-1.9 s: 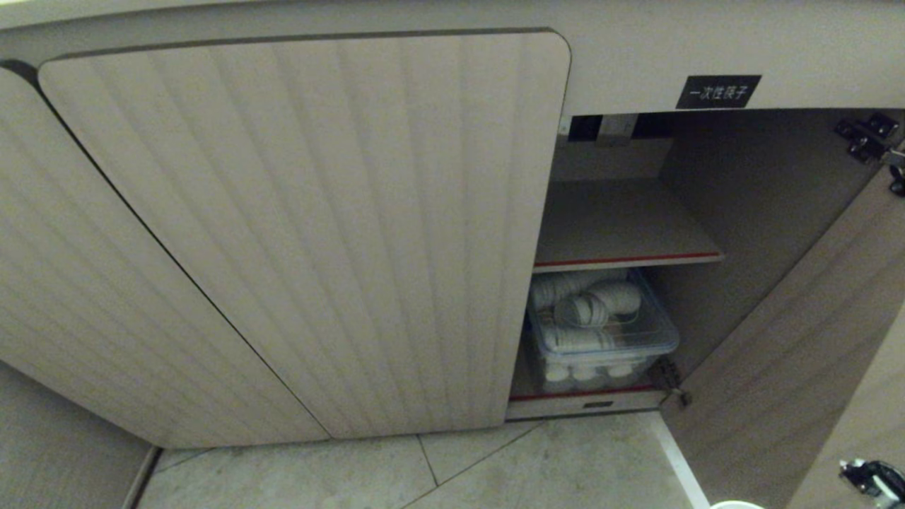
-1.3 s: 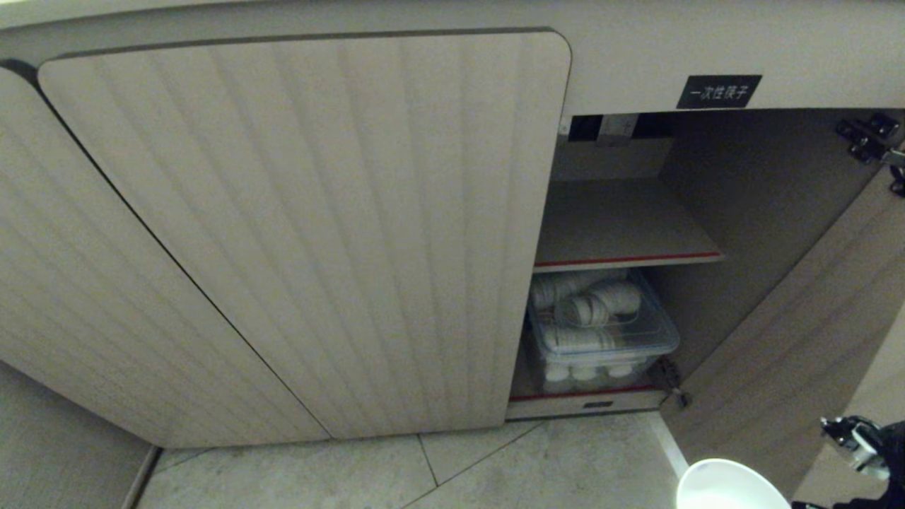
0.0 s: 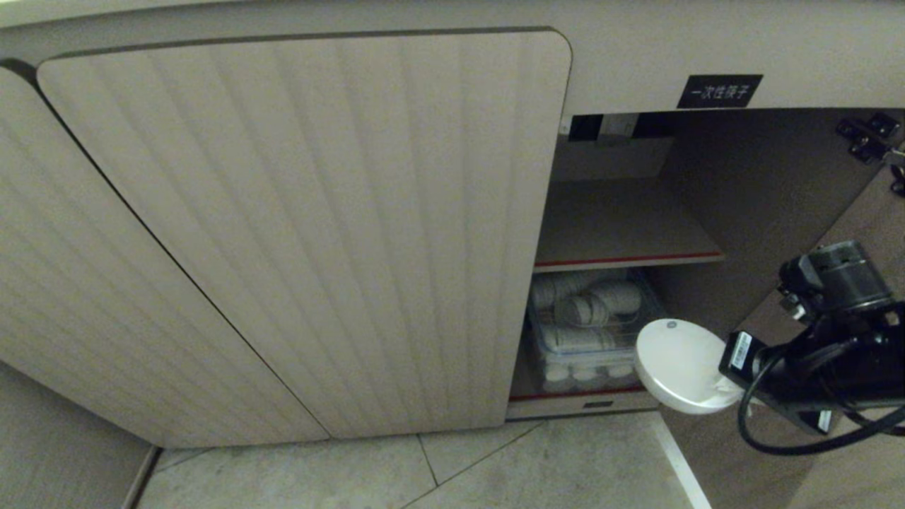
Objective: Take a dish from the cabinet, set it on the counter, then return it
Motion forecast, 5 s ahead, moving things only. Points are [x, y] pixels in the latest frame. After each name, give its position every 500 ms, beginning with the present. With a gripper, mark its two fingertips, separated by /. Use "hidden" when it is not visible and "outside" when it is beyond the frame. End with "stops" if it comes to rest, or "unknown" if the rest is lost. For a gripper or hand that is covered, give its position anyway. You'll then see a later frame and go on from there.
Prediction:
white bowl: [689, 366] [667, 326] [655, 302] [652, 285] [650, 267] [648, 256] [647, 249] [642, 239] [638, 233] [633, 231] [628, 224]
robot's right gripper: [713, 385]/[720, 389] [686, 347]/[692, 351] [674, 324]/[680, 329] [676, 303]/[682, 307] [674, 287]/[679, 292] [670, 276]/[675, 281] [667, 268]/[672, 273] [661, 259]/[666, 263] [656, 251]/[660, 255] [653, 254]/[657, 258] [648, 243]/[651, 247]

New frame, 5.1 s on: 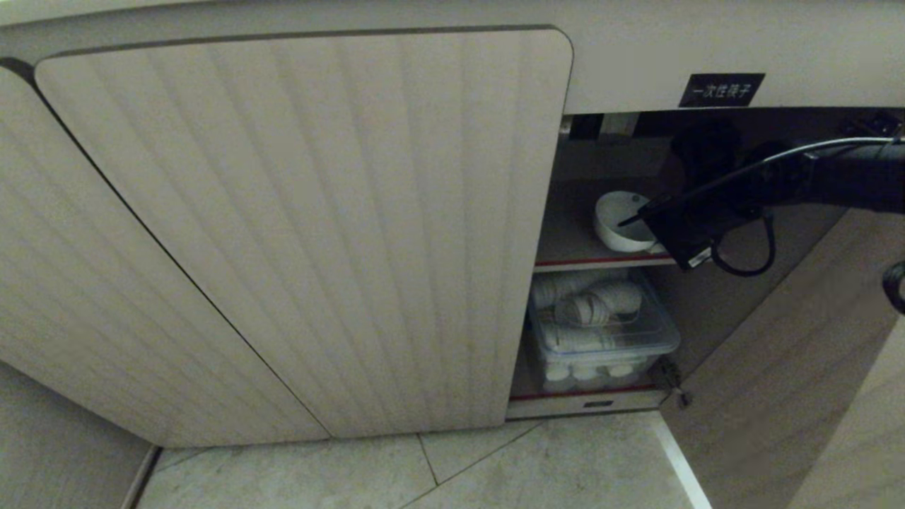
white bowl: [626, 222] [622, 227] [621, 222] [618, 216] [617, 218] [614, 220] [611, 217] stops
robot's right gripper: [645, 242]/[649, 247] [639, 247]/[643, 252] [636, 242]/[640, 247] [633, 237]/[637, 241] [631, 237]/[635, 242] [629, 237]/[632, 242] [627, 235]/[631, 239] [625, 235]/[629, 239] [624, 238]/[628, 242] [624, 239]/[628, 244] [617, 232]/[636, 252]

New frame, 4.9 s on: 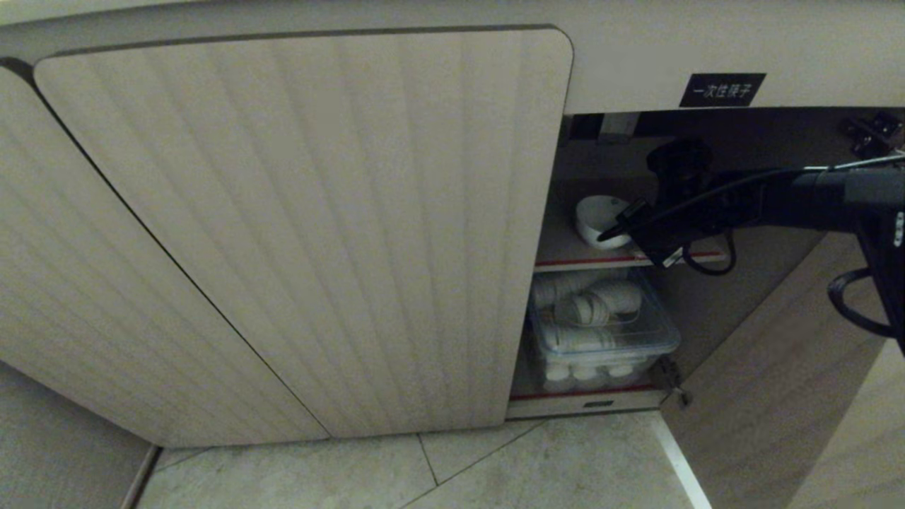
robot's right gripper: [619, 233]/[634, 250] [613, 225]/[643, 257] [615, 215]/[650, 253] [618, 211]/[659, 248] [621, 195]/[666, 229] [623, 182]/[670, 212] [625, 181]/[678, 203] [630, 181]/[683, 198] [652, 190]/[665, 194] [661, 200]/[663, 201] [670, 205]/[672, 206]

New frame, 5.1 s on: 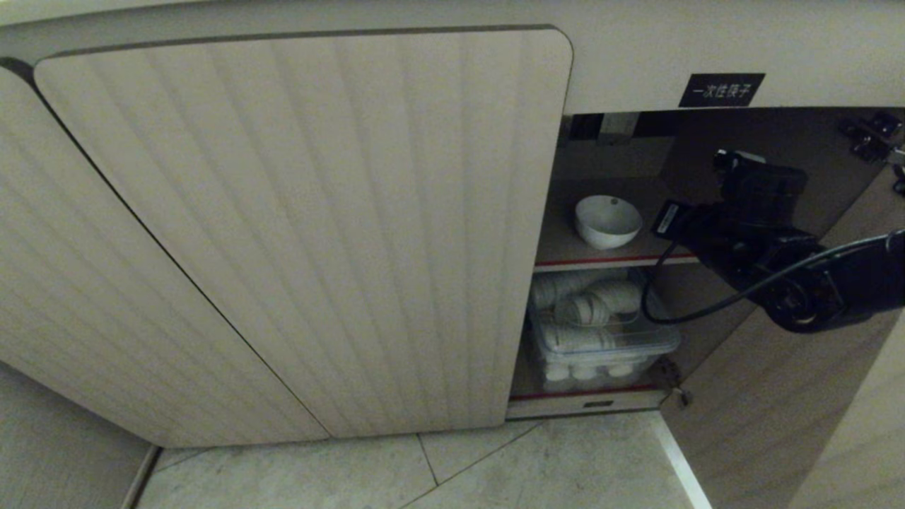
robot's right gripper: [672, 211]/[674, 211] [682, 222]/[685, 222] [702, 252]/[705, 252] [741, 300]/[744, 301] [806, 401]/[809, 401] [861, 460]/[865, 459] outside outside outside stops

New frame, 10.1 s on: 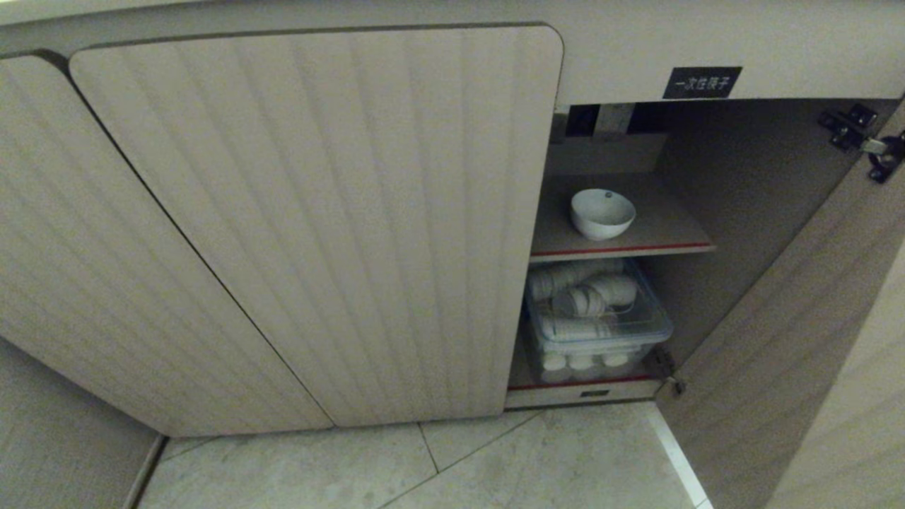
white bowl: [602, 213] [588, 188] [587, 184] [587, 184] [587, 184] [587, 184] [577, 184] [538, 184] [509, 184] stops

